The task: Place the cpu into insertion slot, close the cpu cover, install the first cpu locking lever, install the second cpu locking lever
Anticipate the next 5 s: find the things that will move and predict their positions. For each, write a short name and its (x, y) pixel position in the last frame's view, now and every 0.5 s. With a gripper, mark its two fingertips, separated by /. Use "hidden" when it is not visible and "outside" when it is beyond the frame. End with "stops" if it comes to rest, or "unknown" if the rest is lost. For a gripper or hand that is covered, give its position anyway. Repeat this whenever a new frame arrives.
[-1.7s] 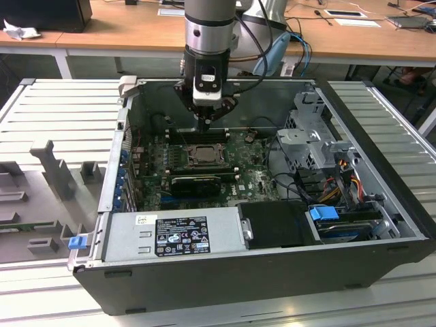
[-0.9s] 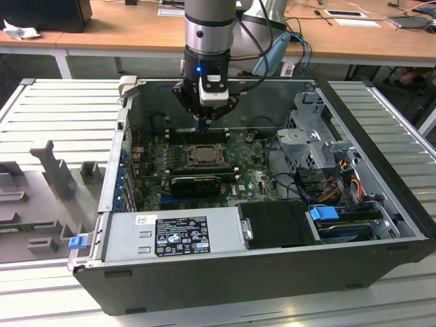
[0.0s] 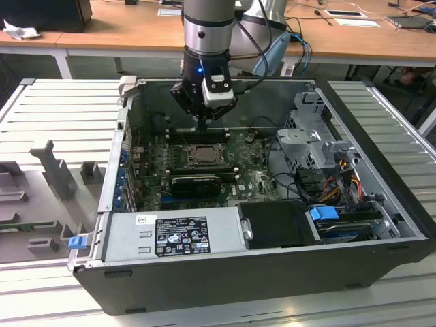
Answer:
gripper: (203, 132)/(202, 132) (202, 132)/(202, 132) (202, 132)/(202, 132) (202, 133)/(202, 132) (202, 133)/(201, 133) (199, 134)/(198, 134) (193, 134)/(193, 134) (186, 134)/(186, 134) (180, 134)/(180, 134) (176, 134)/(176, 134) (172, 134)/(172, 134)

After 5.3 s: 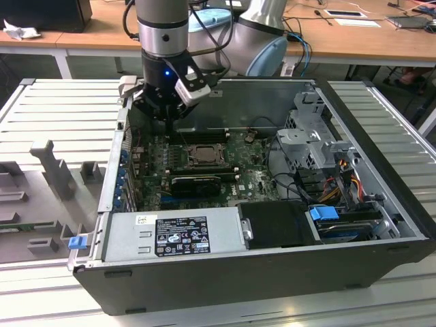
gripper: (170, 134)/(169, 134) (170, 134)/(169, 134) (170, 134)/(169, 134) (170, 135)/(170, 135) (170, 133)/(170, 133) (170, 132)/(170, 132) (170, 131)/(170, 131) (171, 129)/(171, 129) (175, 129)/(175, 129) (178, 129)/(178, 129) (184, 129)/(183, 129)

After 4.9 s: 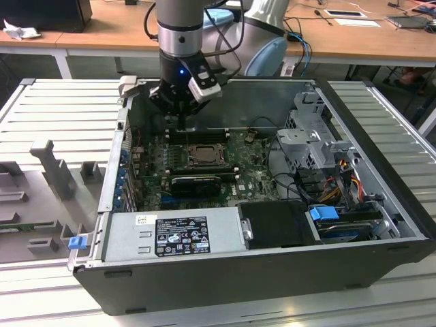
metal CPU locking lever: (187, 135) (196, 138) (201, 140) stops
gripper: (183, 129)/(182, 129) (187, 129)/(187, 129) (191, 130)/(190, 130) (196, 131)/(196, 131) (198, 131)/(198, 131) (201, 130)/(201, 130) (201, 127)/(200, 127) (201, 127)/(201, 127) (201, 130)/(201, 130) (204, 132)/(203, 132) (205, 134)/(205, 134)

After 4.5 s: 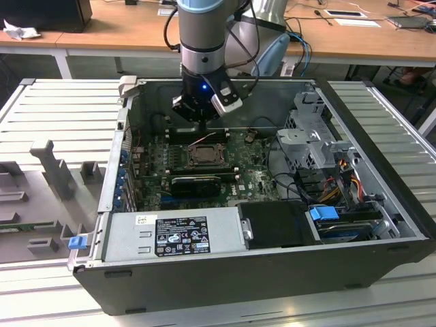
gripper: (204, 132)/(203, 132) (205, 134)/(205, 134) (206, 135)/(206, 135) (209, 137)/(209, 137) (210, 138)/(210, 138) (210, 138)/(210, 138) (210, 139)/(210, 139) (210, 139)/(210, 140) (211, 141)/(211, 141) stops

